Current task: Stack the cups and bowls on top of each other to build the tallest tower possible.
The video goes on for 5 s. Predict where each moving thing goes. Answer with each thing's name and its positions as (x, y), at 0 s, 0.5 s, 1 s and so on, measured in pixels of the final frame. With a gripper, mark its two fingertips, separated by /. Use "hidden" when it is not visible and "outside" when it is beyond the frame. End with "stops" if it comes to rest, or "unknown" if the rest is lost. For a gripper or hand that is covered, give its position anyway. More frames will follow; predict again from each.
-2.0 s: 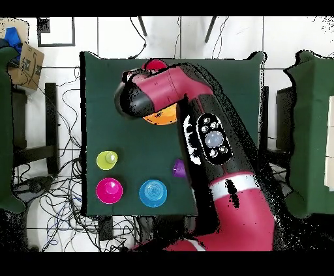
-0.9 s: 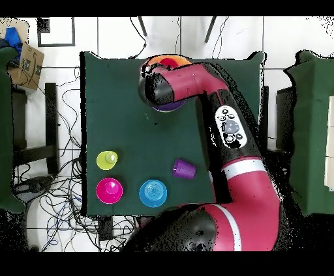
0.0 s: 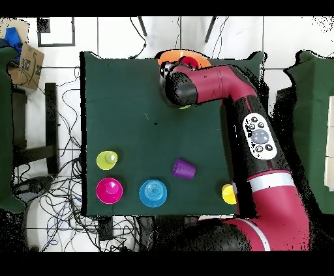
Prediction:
orange bowl: (184, 76) (186, 75) (185, 74) (174, 78) (171, 93) (177, 109) (181, 110) (183, 106) (185, 103) stops
red cup: (187, 69) (187, 69) (186, 71) (182, 80) (180, 99) (178, 115) (178, 118) (179, 115) (178, 112) hidden hidden
gripper: (178, 63)/(178, 63) (178, 65)/(178, 65) (177, 66)/(177, 66) (172, 76)/(172, 76) (170, 94)/(170, 94) (171, 115)/(171, 115) (169, 116)/(169, 116) (169, 112)/(169, 112) (168, 111)/(168, 111) (170, 108)/(170, 108) (176, 100)/(176, 100)

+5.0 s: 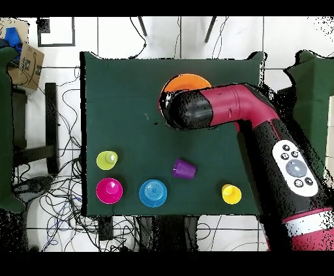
gripper: (176, 99)/(176, 99) (185, 83)/(185, 83) (186, 68)/(186, 68) (184, 69)/(184, 69) (183, 78)/(183, 78) (186, 81)/(186, 81) (188, 81)/(188, 81) (188, 80)/(188, 80) (187, 80)/(189, 80) (182, 79)/(195, 80) (181, 79)/(194, 80)

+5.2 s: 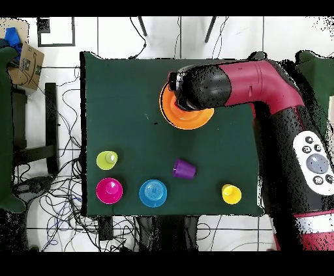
gripper: (181, 79)/(194, 80) (180, 79)/(192, 80) (174, 83)/(186, 84) (170, 105)/(183, 105) (193, 133)/(207, 137) (190, 138)/(204, 139) (179, 148)/(191, 147) (174, 158)/(186, 157) (172, 168)/(182, 168) (167, 177)/(177, 177) (170, 169)/(181, 170)

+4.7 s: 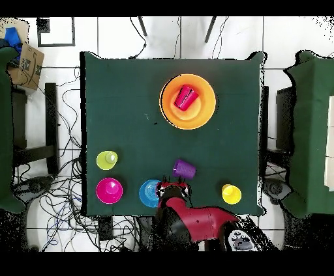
gripper: (167, 175)/(177, 175) (171, 166)/(182, 167) (171, 155)/(182, 158) (160, 154)/(171, 156) (154, 158)/(165, 159) (156, 173)/(166, 173) (160, 180)/(170, 180) (163, 184)/(172, 184) (164, 184)/(174, 185) (170, 176)/(179, 177) (172, 175)/(182, 175)

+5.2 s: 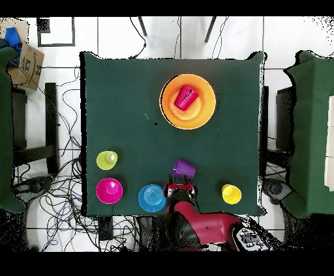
gripper: (173, 175)/(183, 175) (177, 177)/(188, 178) (179, 174)/(189, 174) (181, 168)/(192, 169) (177, 161)/(189, 161) (175, 158)/(187, 158) (182, 156)/(194, 158) (189, 153)/(201, 156) (189, 156)/(202, 159) (184, 155)/(196, 158) (185, 152)/(197, 154)

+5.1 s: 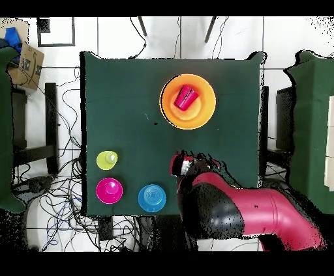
gripper: (187, 149)/(200, 151) (191, 145)/(204, 148) (195, 144)/(208, 147) (176, 142)/(189, 142) (163, 144)/(175, 143) (162, 144)/(173, 143) (170, 152)/(180, 151) (176, 165)/(186, 165) (178, 169)/(188, 169) (176, 169)/(186, 168) (178, 165)/(187, 164)

